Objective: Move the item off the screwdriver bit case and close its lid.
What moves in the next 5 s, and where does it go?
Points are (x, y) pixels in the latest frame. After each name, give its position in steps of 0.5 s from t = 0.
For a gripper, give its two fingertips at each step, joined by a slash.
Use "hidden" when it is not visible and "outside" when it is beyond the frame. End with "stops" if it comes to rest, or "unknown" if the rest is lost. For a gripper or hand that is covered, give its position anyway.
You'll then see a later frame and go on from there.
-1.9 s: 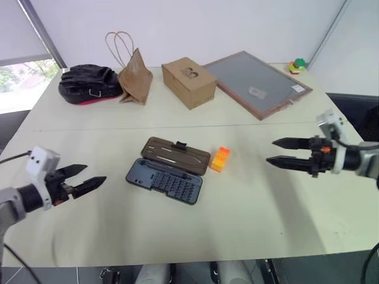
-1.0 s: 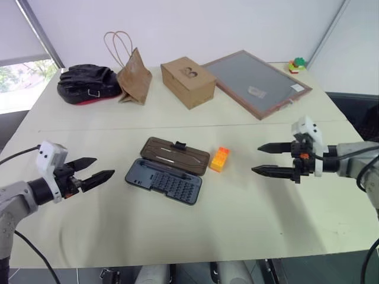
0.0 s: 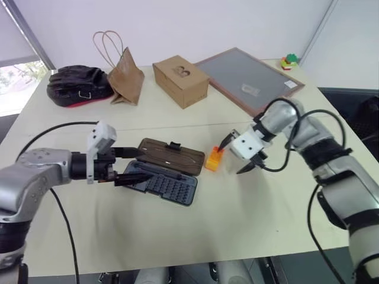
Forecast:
orange and yellow toy block: (214, 159) (214, 159) (225, 152) (236, 146) (266, 135) (285, 133) (301, 131) stops
left gripper: (146, 153)/(153, 175) (150, 157)/(161, 177) (151, 153)/(163, 175) (153, 150)/(165, 174) (163, 141)/(173, 165) (162, 137)/(173, 160) (153, 130)/(167, 150) (138, 131)/(154, 148) (132, 141)/(146, 159) (123, 146)/(139, 162) (115, 143)/(134, 158)
right gripper: (217, 150)/(236, 173) (209, 147)/(227, 166) (219, 145)/(233, 159) (230, 142)/(238, 153) (268, 118)/(270, 135) (297, 101)/(294, 124) (322, 82)/(310, 108) (283, 95)/(267, 116) (227, 120)/(215, 139) (198, 134)/(191, 149) (194, 146)/(193, 151)

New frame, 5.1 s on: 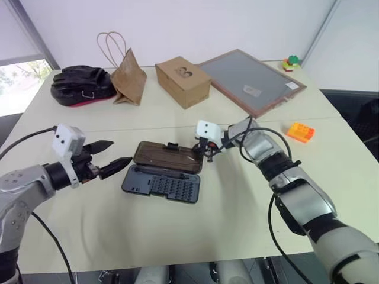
orange and yellow toy block: (301, 131) (312, 135) (304, 134) (297, 132) (296, 131) (297, 132) (299, 132) (303, 133) stops
screwdriver bit case with translucent lid: (164, 172) (197, 167) (213, 186) (208, 186) (202, 178) stops
left gripper: (114, 142)/(133, 157) (118, 142)/(136, 158) (133, 144)/(150, 162) (139, 149)/(153, 168) (141, 151)/(156, 169) (140, 150)/(155, 168) (141, 149)/(156, 167) (153, 150)/(166, 168) (168, 160)/(175, 172) (174, 174)/(175, 176) (176, 186)/(177, 188)
right gripper: (193, 148)/(194, 151) (223, 144)/(223, 147) (228, 154)/(229, 158) (221, 153)/(221, 156) (216, 146)/(216, 150) (216, 146)/(217, 150) (216, 141)/(217, 152) (222, 132)/(220, 147) (232, 128)/(226, 142) (231, 131)/(227, 145) (224, 140)/(222, 151)

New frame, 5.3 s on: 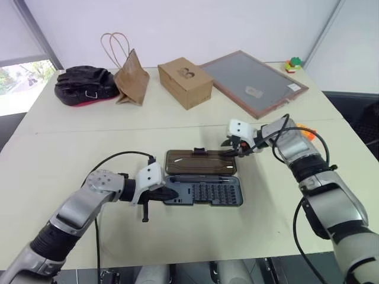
screwdriver bit case with translucent lid: (202, 177) (199, 178) (202, 176) (201, 181) (202, 183) (202, 184) (201, 184) (201, 184) (201, 184) (201, 184) (197, 185)
left gripper: (178, 193)/(178, 196) (178, 194)/(179, 196) (181, 194)/(182, 196) (182, 184)/(183, 186) (168, 164)/(169, 166) (164, 151)/(164, 152) (173, 170)/(173, 172) (174, 195)/(174, 198) (174, 202)/(174, 205) stops
right gripper: (220, 146)/(219, 154) (217, 150)/(217, 153) (224, 146)/(224, 149) (222, 149)/(222, 151) (221, 149)/(221, 151) (221, 146)/(222, 149) (226, 140)/(226, 142) (224, 143)/(224, 145) (221, 143)/(222, 153) (220, 142)/(222, 160) (217, 152)/(217, 163)

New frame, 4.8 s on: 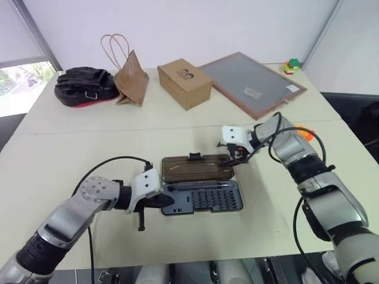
orange and yellow toy block: (301, 134) (294, 132) (289, 132) (297, 133) (297, 132) (301, 133) (304, 134) stops
screwdriver bit case with translucent lid: (200, 184) (195, 185) (193, 181) (197, 176) (196, 175) (198, 174) (200, 174) (202, 181) (204, 188) stops
left gripper: (174, 200)/(174, 202) (175, 199)/(175, 201) (175, 197)/(176, 200) (172, 180)/(173, 183) (157, 127)/(158, 129) (163, 142)/(164, 144) (169, 153)/(169, 156) (173, 173)/(174, 175) (178, 192)/(178, 195) (191, 150)/(192, 152) (213, 158)/(213, 160)
right gripper: (217, 146)/(219, 165) (215, 157)/(215, 160) (211, 151)/(212, 154) (214, 145)/(215, 147) (216, 145)/(217, 148) (216, 141)/(217, 151) (216, 133)/(216, 158) (231, 124)/(226, 146) (246, 115)/(236, 133) (214, 176)/(214, 179) (201, 206)/(201, 209)

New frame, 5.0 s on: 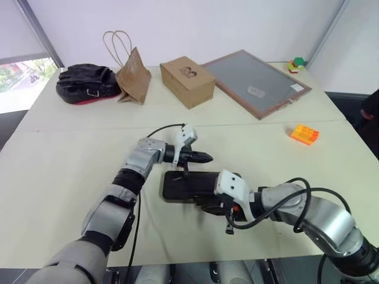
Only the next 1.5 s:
orange and yellow toy block: (304, 134) (302, 135) (299, 137) (297, 138)
left gripper: (213, 158)/(213, 160) (210, 165)/(211, 166) (206, 169)/(206, 170) (203, 172)/(203, 173)
right gripper: (201, 206)/(201, 209) (198, 207)/(198, 210) (195, 206)/(195, 208) (192, 206)/(193, 208)

